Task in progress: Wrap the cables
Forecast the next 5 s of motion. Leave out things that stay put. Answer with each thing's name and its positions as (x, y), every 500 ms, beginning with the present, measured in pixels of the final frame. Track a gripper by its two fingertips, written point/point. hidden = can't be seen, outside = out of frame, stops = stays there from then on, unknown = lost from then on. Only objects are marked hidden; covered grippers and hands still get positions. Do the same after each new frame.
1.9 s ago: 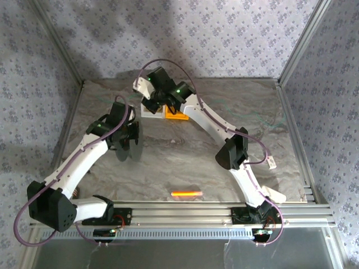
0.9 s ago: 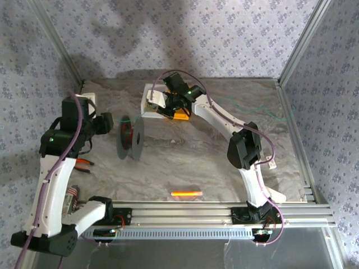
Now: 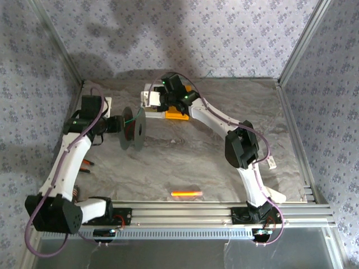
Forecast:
grey cable spool: (132, 128) (136, 119) (132, 124) (131, 133) (132, 141) (132, 143) (131, 144) (131, 146) (132, 146) (133, 144) (135, 137)
thin green cable: (188, 87) (187, 86) (188, 85) (185, 88) (182, 91) (181, 91) (179, 90) (177, 90) (176, 89) (172, 87) (163, 82)
robot's left gripper: (107, 123)/(120, 122) (120, 114)/(126, 114) (121, 118)/(122, 118) (120, 131)/(120, 131) (120, 136)/(121, 137) (120, 137)/(125, 139) (120, 137)/(127, 140) (121, 138)/(128, 140) (125, 139)/(126, 139) (124, 138)/(125, 138) (122, 129)/(124, 129)
robot's right gripper: (149, 100)/(149, 99) (148, 98)/(148, 98) (150, 94)/(150, 94) (147, 96)/(147, 96) (148, 109)/(148, 109) (145, 108)/(144, 108) (140, 105)/(140, 105) (135, 106)/(135, 105) (135, 106)/(135, 105) (146, 108)/(146, 92) (176, 90)/(185, 65)

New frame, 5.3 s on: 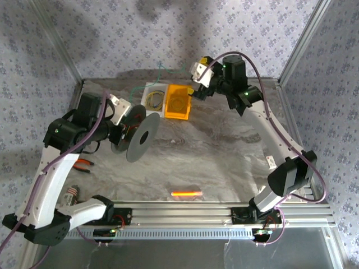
grey cable spool: (136, 133) (138, 139) (140, 135) (140, 119) (135, 99) (124, 78) (125, 78) (136, 88) (148, 97) (155, 100) (148, 81)
thin green cable: (158, 80) (159, 79) (163, 78) (180, 84) (200, 104) (182, 125) (182, 138) (187, 121) (192, 105) (194, 91) (183, 90)
small white box: (271, 163) hidden (271, 163) (271, 163) hidden (280, 169) stops
robot's left gripper: (125, 126)/(126, 127) (127, 133)/(128, 133) (126, 132)/(127, 133) (125, 112)/(126, 112) (118, 98)/(119, 99) (109, 81)/(110, 80) (112, 79)/(113, 78) (132, 82)/(133, 82) (151, 106)/(152, 106) (140, 92)/(141, 93) (132, 77)/(133, 77)
robot's right gripper: (189, 88)/(199, 65) (182, 78)/(188, 58) (178, 72)/(178, 71) (202, 72)/(203, 71) (215, 104)/(215, 104) (194, 130)/(194, 130) (169, 123)/(169, 122) (166, 78)/(167, 78) (180, 62)/(181, 62) (189, 73)/(190, 73) (175, 92)/(175, 92)

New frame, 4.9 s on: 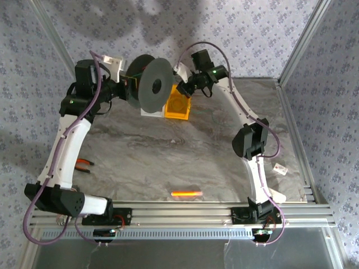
grey cable spool: (149, 83) (145, 73) (144, 66) (139, 65) (130, 69) (145, 84) (156, 99) (160, 104) (153, 110) (150, 106) (150, 95)
thin green cable: (184, 90) (181, 92) (182, 93) (182, 102) (173, 126) (177, 125) (181, 112) (195, 96) (183, 106) (172, 116) (164, 123)
robot's left gripper: (134, 79)/(135, 80) (130, 73)/(132, 73) (127, 60)/(128, 60) (120, 61)/(121, 61) (115, 69)/(116, 68) (132, 76)/(133, 76) (153, 88)/(155, 88) (157, 93)/(158, 94) (152, 96)/(152, 97) (143, 98)/(144, 98) (142, 83)/(143, 83)
robot's right gripper: (178, 89)/(178, 89) (170, 96)/(174, 93) (179, 102)/(183, 99) (180, 112)/(181, 112) (164, 128)/(164, 127) (155, 106)/(155, 106) (165, 86)/(165, 86) (182, 84)/(182, 83) (182, 88)/(185, 85) (190, 96)/(195, 92) (184, 116)/(191, 107)

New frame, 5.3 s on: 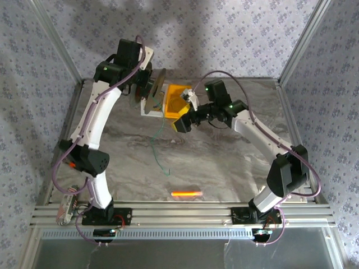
grey cable spool: (150, 89) (149, 90) (144, 90) (143, 95) (147, 105) (148, 96) (144, 69) (146, 77) (154, 97) (163, 111) (164, 112)
thin green cable: (160, 128) (169, 121) (168, 115) (171, 110) (173, 92) (172, 86) (162, 94) (156, 98) (166, 96) (176, 97) (177, 100)
robot's left gripper: (143, 74)/(144, 74) (143, 75)/(144, 75) (137, 75)/(138, 75) (138, 79)/(139, 79) (139, 95)/(140, 95) (130, 81)/(131, 81) (127, 59)/(128, 59) (132, 65)/(133, 65) (149, 85)/(150, 86) (161, 98)/(162, 99) (163, 96)/(164, 97)
robot's right gripper: (172, 125)/(180, 114) (164, 142)/(168, 130) (172, 156)/(174, 151) (174, 135)/(174, 134) (191, 63)/(191, 63) (200, 84)/(200, 84) (179, 125)/(179, 124) (166, 118)/(167, 118) (176, 91)/(176, 91) (188, 91)/(188, 91) (189, 99)/(189, 99)

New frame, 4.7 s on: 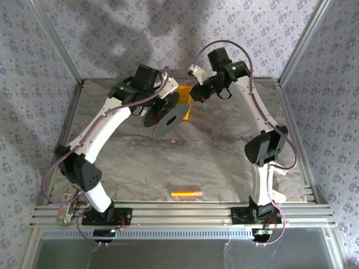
grey cable spool: (166, 115) (163, 109) (160, 111) (161, 111) (163, 104) (164, 96) (162, 91) (156, 89) (151, 94) (152, 86) (156, 95)
thin green cable: (178, 100) (176, 100) (171, 100) (171, 100) (169, 98) (167, 94) (164, 92) (158, 92) (153, 96) (153, 91) (160, 94)
robot's left gripper: (165, 101)/(166, 102) (162, 96)/(162, 97) (160, 97)/(161, 98) (160, 97)/(161, 98) (158, 92)/(159, 93) (153, 81)/(154, 82) (152, 74)/(153, 74) (141, 76)/(142, 76) (135, 81)/(136, 81) (142, 75)/(143, 75) (137, 65)/(138, 65)
robot's right gripper: (191, 96)/(192, 96) (188, 97)/(190, 96) (194, 93)/(198, 90) (195, 97)/(200, 95) (197, 96)/(198, 95) (195, 97)/(195, 97) (185, 102)/(186, 102) (180, 106)/(180, 106) (175, 111)/(175, 111) (174, 112)/(175, 111) (179, 114)/(185, 113)

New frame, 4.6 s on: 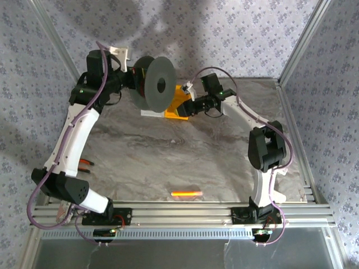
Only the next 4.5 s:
grey cable spool: (153, 84) (157, 98) (162, 111) (163, 109) stops
thin green cable: (154, 90) (162, 95) (169, 101) stops
robot's left gripper: (140, 71)/(142, 71) (138, 65)/(139, 65) (160, 96)/(161, 97) (160, 93)/(161, 94) stops
robot's right gripper: (175, 113)/(178, 111) (182, 114)/(190, 113) (198, 88)/(205, 87) (190, 89)/(195, 89) (190, 87)/(195, 88) (190, 87)/(192, 88) (190, 87)/(191, 88) (191, 87)/(191, 88) (192, 86)/(194, 88) (192, 91)/(193, 95)

